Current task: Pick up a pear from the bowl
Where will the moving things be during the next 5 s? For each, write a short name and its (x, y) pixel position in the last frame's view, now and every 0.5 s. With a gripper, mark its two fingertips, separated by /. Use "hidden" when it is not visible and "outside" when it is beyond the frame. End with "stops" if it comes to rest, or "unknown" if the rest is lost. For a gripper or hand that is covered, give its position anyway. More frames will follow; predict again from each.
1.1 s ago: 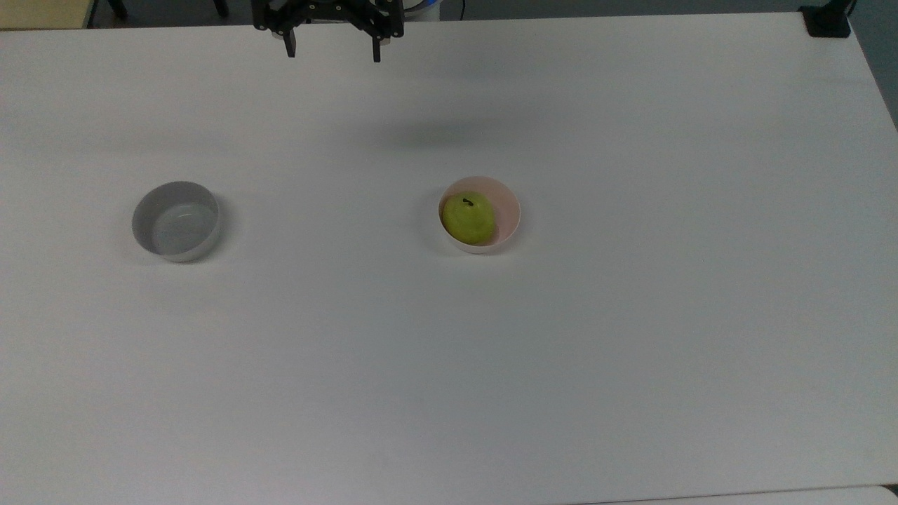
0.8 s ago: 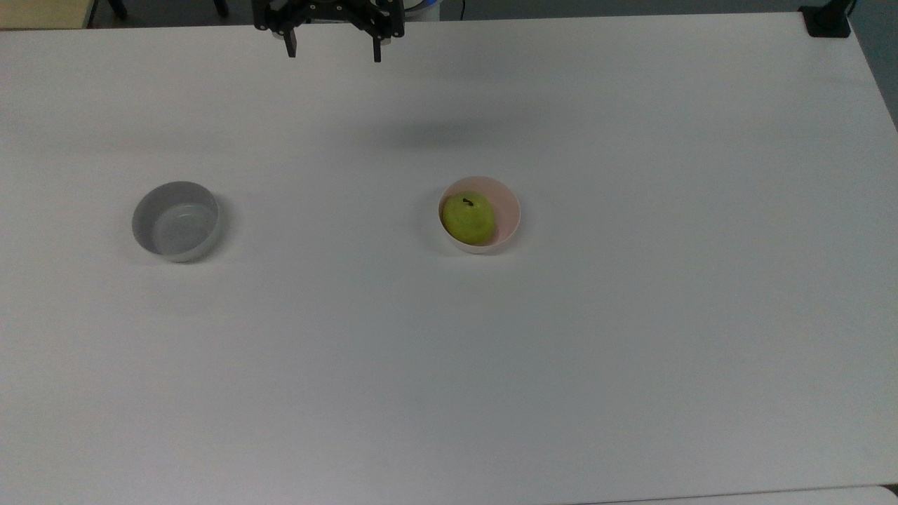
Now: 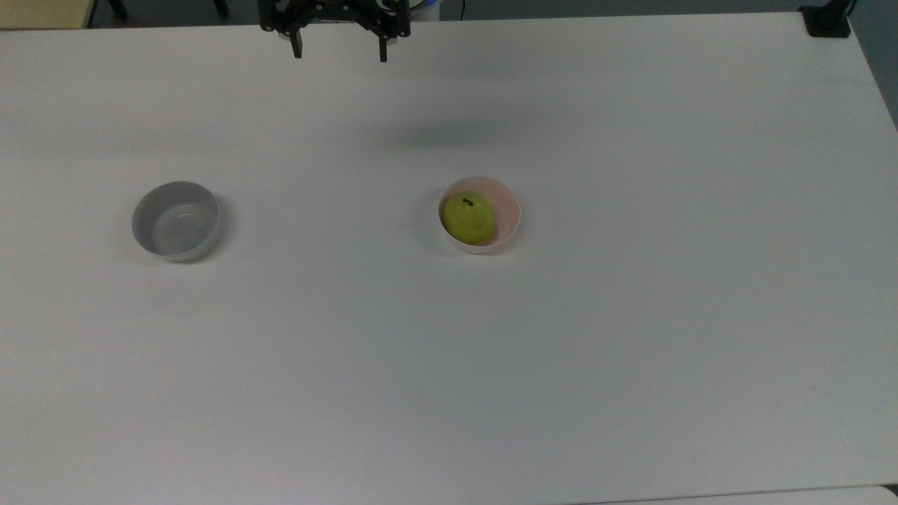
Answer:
green pear: (469, 219) (469, 219) (469, 219) (469, 219) (469, 219) (469, 219) (469, 218) (469, 215) (467, 212) (458, 185) (385, 167)
black two-finger gripper: (297, 56)/(383, 60) (390, 79)/(471, 71) (417, 140)/(491, 129) (435, 178)/(502, 164) (439, 203)/(503, 189) (440, 215)/(502, 200) (441, 221)/(499, 205) (443, 222)/(494, 209) (445, 222)/(493, 209) (431, 190)/(483, 178) (356, 170)/(415, 161)

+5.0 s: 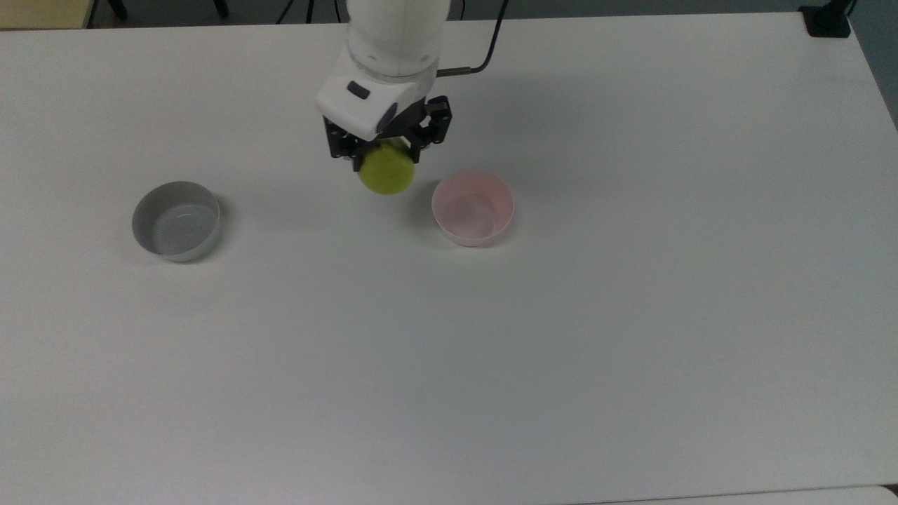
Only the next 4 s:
green pear: (386, 167) (317, 177) (320, 209) (330, 233) stops
black two-finger gripper: (356, 170)/(415, 161) (285, 180)/(347, 176) (290, 210)/(348, 206) (297, 232)/(356, 227) (292, 229)/(360, 224) (282, 195)/(358, 193) (282, 131)/(364, 135) (292, 77)/(378, 82) (293, 72)/(379, 77)

